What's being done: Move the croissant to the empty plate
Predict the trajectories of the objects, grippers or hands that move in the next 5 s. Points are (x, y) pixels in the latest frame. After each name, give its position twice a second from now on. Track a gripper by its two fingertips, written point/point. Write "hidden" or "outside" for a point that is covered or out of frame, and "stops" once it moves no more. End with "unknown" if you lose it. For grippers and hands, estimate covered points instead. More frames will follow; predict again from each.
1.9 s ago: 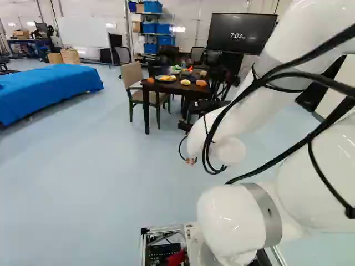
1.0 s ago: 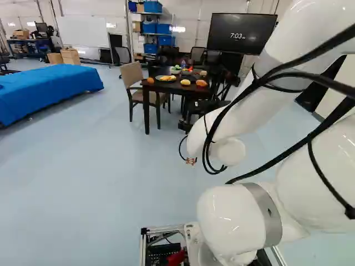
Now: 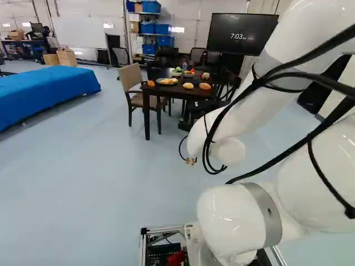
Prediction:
croissant: (151, 84) (151, 87) (144, 91) (137, 98) (138, 104) (133, 113) (132, 123) (134, 131) (135, 133) (135, 136) (135, 137)

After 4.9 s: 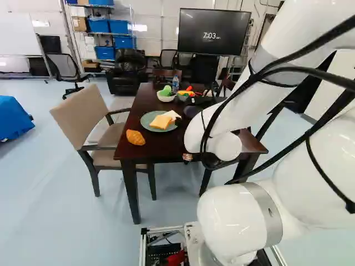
robot's right gripper: (180, 119)/(203, 118) (175, 116)/(199, 115) (169, 116)/(192, 113) (162, 117)/(185, 113) (155, 118)/(179, 114) (148, 120)/(173, 114) (141, 120)/(166, 114) (134, 125)/(159, 117) (131, 129)/(155, 121) (128, 133)/(152, 123) (125, 138)/(148, 128)

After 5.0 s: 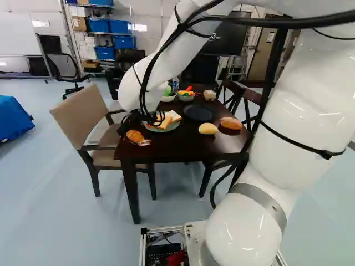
croissant: (135, 137) (135, 137) (135, 137) (135, 137) (135, 137) (135, 137) (135, 137) (136, 138) (136, 139) (137, 134) (139, 128)
robot's right gripper: (125, 138)/(148, 128) (123, 141)/(147, 130) (126, 144)/(149, 132) (126, 144)/(149, 133) (126, 144)/(148, 133) (125, 145)/(148, 133) (126, 143)/(144, 134) (129, 142)/(141, 136) (129, 142)/(141, 136) (129, 137)/(141, 132) (132, 130)/(144, 125)

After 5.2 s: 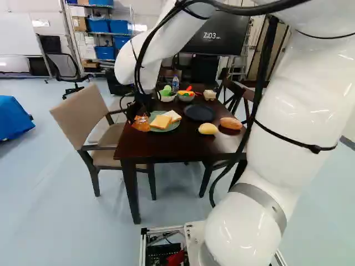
croissant: (141, 125) (146, 118) (155, 111) (163, 107) (171, 104) (179, 103) (187, 102) (195, 102) (202, 100) stops
robot's right gripper: (133, 126)/(146, 122) (139, 119)/(151, 115) (147, 112)/(160, 109) (157, 108)/(169, 106) (165, 105)/(177, 104) (173, 103)/(185, 102) (182, 103)/(193, 102) (190, 102)/(201, 102) (197, 101)/(208, 101) (197, 101)/(207, 101) (195, 103)/(205, 103)

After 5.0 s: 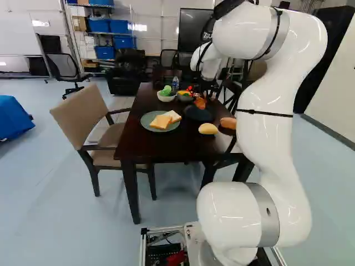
croissant: (200, 103) (199, 107) (198, 111) stops
robot's right gripper: (195, 103)/(205, 103) (195, 108)/(204, 108) (194, 111)/(204, 111) (190, 109)/(208, 110) (191, 105)/(209, 106) (190, 102)/(209, 102) (186, 99)/(206, 99) (185, 97)/(205, 97) (185, 97)/(205, 97) (184, 99)/(204, 99) (183, 102)/(203, 102)

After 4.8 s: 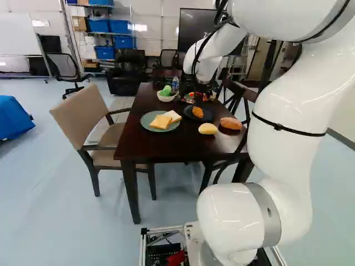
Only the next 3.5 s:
robot's right gripper: (184, 101)/(204, 101) (183, 104)/(203, 104) (182, 109)/(203, 109) (182, 114)/(204, 114) (183, 118)/(206, 118) (183, 121)/(207, 121) stops

